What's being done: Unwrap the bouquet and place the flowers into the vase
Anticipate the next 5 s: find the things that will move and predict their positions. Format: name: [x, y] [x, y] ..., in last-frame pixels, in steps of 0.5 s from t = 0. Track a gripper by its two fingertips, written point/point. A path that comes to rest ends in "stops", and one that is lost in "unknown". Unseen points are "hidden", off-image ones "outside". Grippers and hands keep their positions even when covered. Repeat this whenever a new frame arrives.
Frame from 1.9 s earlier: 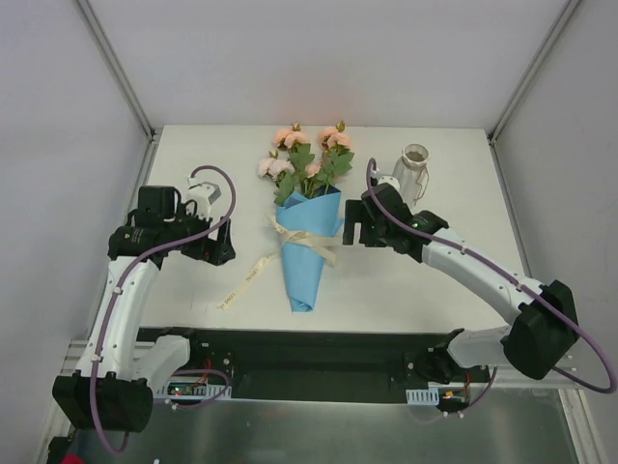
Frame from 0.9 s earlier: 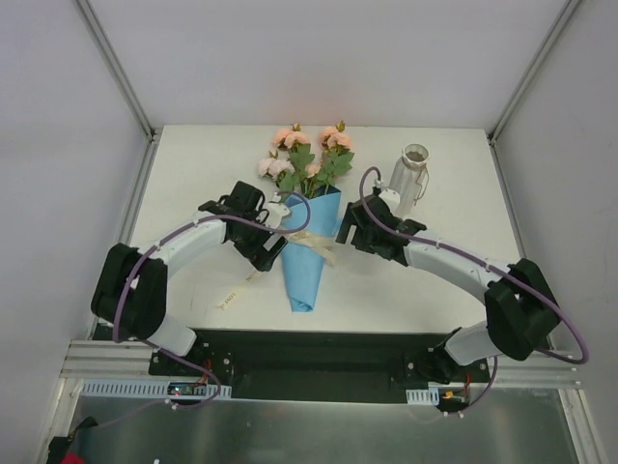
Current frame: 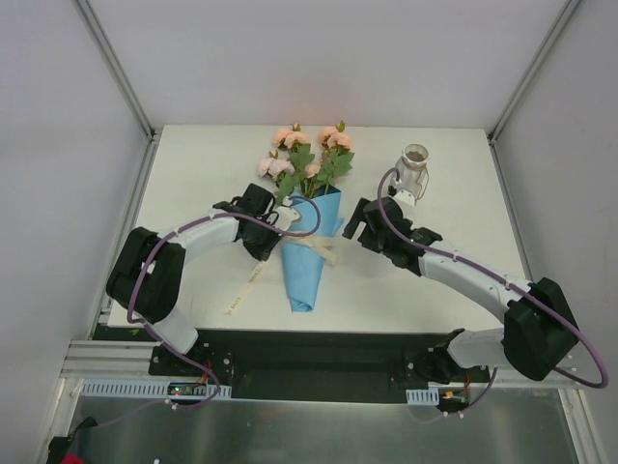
robot's left gripper: [267, 257]/[268, 258] [262, 247]/[263, 248] [251, 242]/[252, 243] stops
robot's right gripper: [347, 228]/[376, 241] [333, 237]/[360, 250] [327, 231]/[345, 245] [319, 237]/[329, 245] [325, 241]/[326, 241] [299, 233]/[315, 242] [294, 241]/[309, 249] [291, 241]/[303, 250] [292, 235]/[302, 242] [295, 239]/[297, 241] [301, 233]/[301, 233]

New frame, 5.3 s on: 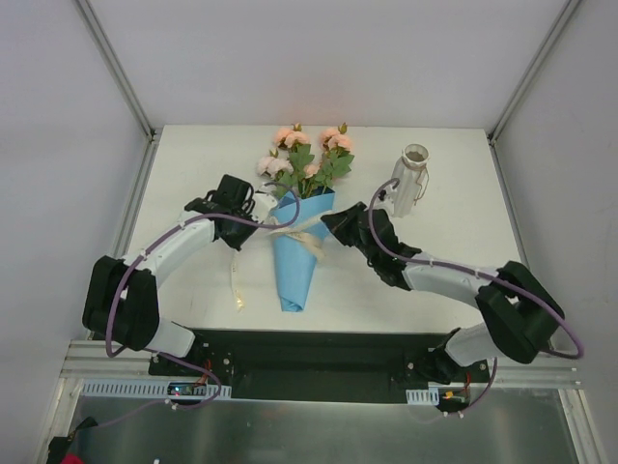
cream ribbon: [280, 247] [297, 246] [300, 248] [307, 248] [318, 249] [323, 249] stops
robot's left gripper: [239, 240]/[240, 241] [179, 217]/[181, 217] [131, 206]/[170, 214] [164, 220]/[199, 229] [173, 228]/[206, 238] [177, 228]/[209, 237] [175, 228]/[208, 237] stops
robot's right gripper: [323, 217]/[323, 217] [398, 214]/[398, 214] [437, 216]/[462, 236] [306, 277]/[334, 250] [281, 308]/[291, 276] [275, 303]/[284, 272] [284, 300]/[292, 271] [287, 295]/[296, 270] [280, 283]/[288, 270] [279, 270]/[299, 257] [281, 289]/[297, 270]

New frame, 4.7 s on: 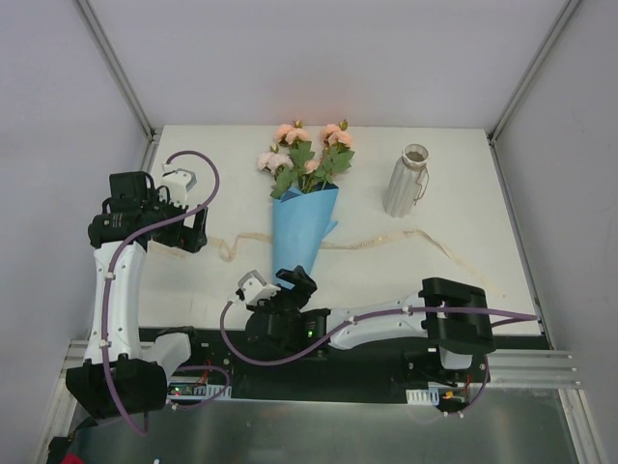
blue wrapping paper: [301, 239] [301, 239] [301, 239] [300, 239] [301, 239] [301, 239] [306, 237] [313, 234] [319, 232] stops
robot's right gripper: [279, 285]/[298, 267] [284, 287]/[299, 268] [285, 284]/[298, 266] [274, 293]/[288, 274] [282, 278]/[296, 261] [276, 280]/[292, 261] [275, 283]/[289, 264] [282, 276]/[295, 261] [285, 260]/[290, 255] [290, 259]/[309, 244] [291, 274]/[308, 257]

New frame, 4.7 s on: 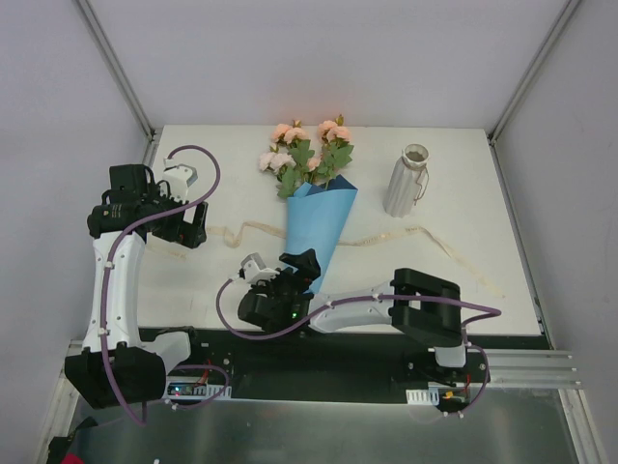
robot's right gripper: [291, 267]/[310, 250] [300, 268]/[316, 253] [305, 259]/[319, 249] [311, 240]/[320, 240] [331, 237]/[350, 241] [324, 275]/[362, 265] [293, 282]/[316, 257] [290, 274]/[307, 248] [294, 261]/[308, 237] [299, 244]/[312, 232] [319, 229]/[352, 228]

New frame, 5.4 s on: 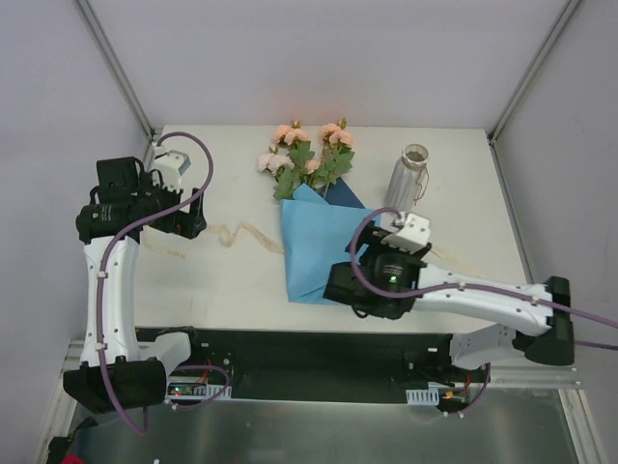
blue wrapping paper: [350, 254] [351, 254] [352, 254] [352, 254] [342, 253] [329, 252] [321, 251] [321, 251] [321, 251] [319, 249] [317, 247]
robot's left gripper: [170, 210]/[205, 223] [170, 208]/[205, 220] [171, 211]/[205, 224] [170, 212]/[205, 224] [152, 213]/[193, 217] [129, 215]/[174, 214] [134, 206]/[179, 208] [238, 221]/[262, 230] [259, 217]/[276, 225] [276, 226]/[276, 227] [279, 232]/[280, 233]
robot's right gripper: [364, 224]/[399, 237] [379, 252]/[407, 260] [357, 238]/[379, 243] [361, 232]/[361, 232] [280, 209]/[280, 209] [204, 251]/[231, 240] [222, 214]/[249, 207] [322, 199]/[347, 194] [343, 207]/[366, 205] [347, 205]/[366, 204] [353, 195]/[373, 193]

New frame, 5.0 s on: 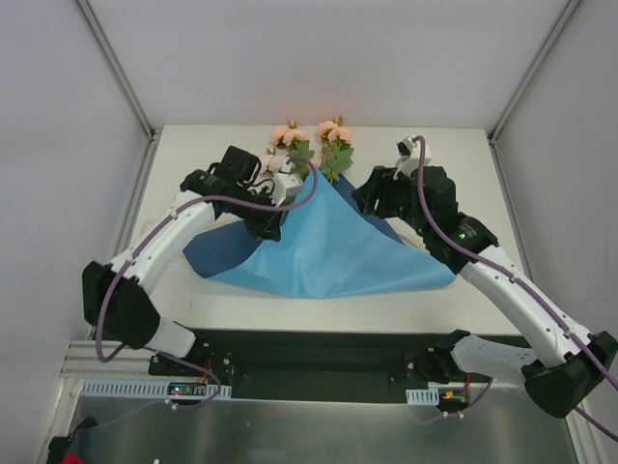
blue wrapping paper: [317, 246] [326, 258] [317, 265] [317, 281] [318, 298] [318, 305] stops
peach flower stem with two blooms and a tall bud: [330, 186] [330, 186] [330, 186] [330, 186] [330, 186] [330, 186] [330, 187] [330, 176] [362, 100] [423, 44] [465, 34]
robot's left gripper: [280, 236]/[281, 238] [266, 286]/[266, 291] [259, 263]/[257, 309] [252, 235]/[269, 272] [236, 234]/[262, 253] [231, 227]/[260, 245] [221, 221]/[251, 240] [215, 221]/[246, 240] [209, 221]/[241, 239] [199, 219]/[232, 235] [200, 218]/[233, 234]
robot's right gripper: [354, 192]/[374, 191] [351, 189]/[369, 187] [330, 310]/[343, 301] [338, 277]/[361, 266] [321, 197]/[346, 194] [321, 198]/[339, 196] [324, 205]/[330, 204] [332, 205]/[332, 205] [342, 130]/[342, 130] [422, 43]/[423, 42] [460, 44]/[461, 44]

